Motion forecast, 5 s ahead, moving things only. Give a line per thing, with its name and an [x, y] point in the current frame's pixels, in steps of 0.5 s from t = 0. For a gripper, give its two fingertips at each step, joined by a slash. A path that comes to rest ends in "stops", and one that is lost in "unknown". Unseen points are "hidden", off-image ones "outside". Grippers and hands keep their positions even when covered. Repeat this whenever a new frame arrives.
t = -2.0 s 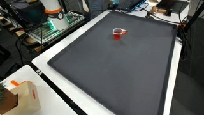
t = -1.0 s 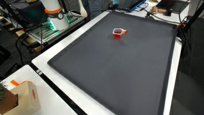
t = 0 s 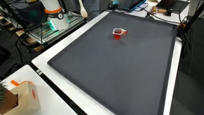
cream plastic spoon: [82, 9] [82, 9] [82, 9] [94, 7] [116, 7] [124, 10] [125, 11] [124, 15] [123, 19] [119, 23] [117, 27]
gripper: outside outside outside outside outside outside outside/[124, 0] [124, 3]/[125, 4] [123, 8]/[124, 10] [120, 12]/[121, 14] [118, 16]/[119, 18]

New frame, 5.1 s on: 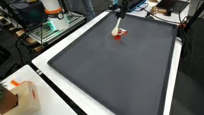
cream plastic spoon: [117, 27] [118, 30] [121, 31] [124, 26] [125, 16] [125, 12] [124, 14] [125, 17] [126, 20] [125, 22] [123, 23]
gripper: [118, 16]/[119, 18] [119, 22]/[120, 23] [122, 23]/[123, 24] [123, 15]/[124, 15] [123, 6]/[124, 5] [121, 6]/[122, 3] [118, 11]/[119, 8] [120, 14]/[121, 11] [121, 18]/[122, 15] [120, 21]/[121, 18] [118, 21]/[119, 18]

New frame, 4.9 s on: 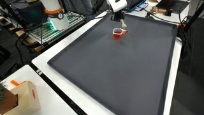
cream plastic spoon: [123, 24] [121, 20] [119, 11] [118, 9] [117, 12] [116, 18] [118, 25] [117, 29] [117, 31] stops
gripper: [118, 21]/[120, 19] [116, 16]/[118, 13] [114, 4]/[116, 2] outside [113, 2]/outside [112, 12]/[114, 10] [114, 19]/[116, 17] [113, 24]/[115, 22] [113, 27]/[115, 24] [114, 28]/[116, 25] [113, 30]/[115, 27]

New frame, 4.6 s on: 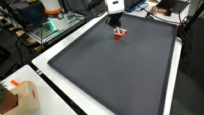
clear cup of red jelly: [119, 34] [118, 33] [118, 33] [118, 32] [119, 31] [119, 31] [120, 30] stops
dollop of red jelly: [119, 34] [118, 33] [118, 33] [119, 32] [119, 32] [120, 31] [121, 30] [121, 30] [121, 29] stops
gripper: [114, 28]/[116, 26] [112, 30]/[114, 27] [111, 29]/[113, 27] [110, 30]/[112, 27] [110, 30]/[112, 27] [112, 29]/[114, 26] [112, 29]/[114, 26] [112, 30]/[114, 27] [113, 30]/[116, 27] [113, 29]/[115, 26] [113, 28]/[115, 25]

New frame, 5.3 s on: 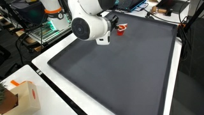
cream plastic spoon: [119, 27] [119, 25] [119, 25] [121, 21] [122, 16] [123, 14] [124, 14] [122, 19] [120, 25] [118, 27] [118, 26]
dollop of red jelly: [121, 27] [121, 25] [121, 24] [123, 21] [125, 15] [126, 14] [127, 14] [126, 21] [122, 41] [120, 47] [120, 46]
gripper: [112, 27]/[115, 25] [112, 26]/[114, 23] [112, 26]/[114, 23] [112, 23]/[114, 20] [113, 18]/[114, 14] [112, 16]/[114, 11] [111, 15]/[113, 10] [110, 19]/[113, 14] [110, 23]/[113, 19] [110, 22]/[113, 18] [110, 20]/[113, 17]

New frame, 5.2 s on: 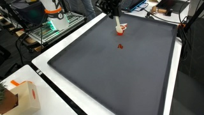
cream plastic spoon: [118, 26] [122, 23] [122, 23] [122, 23] [123, 27] [125, 29] [125, 31] [125, 32] [125, 33] [125, 34] [125, 35]
gripper: [111, 19]/[114, 15] [116, 13]/[119, 11] [119, 11]/[122, 10] [121, 12]/[122, 12] [122, 16]/[123, 17] [124, 19]/[125, 20] [126, 21]/[126, 22] [125, 22]/[126, 23] [125, 23]/[125, 24] [124, 24]/[124, 26] [124, 25]/[125, 26]

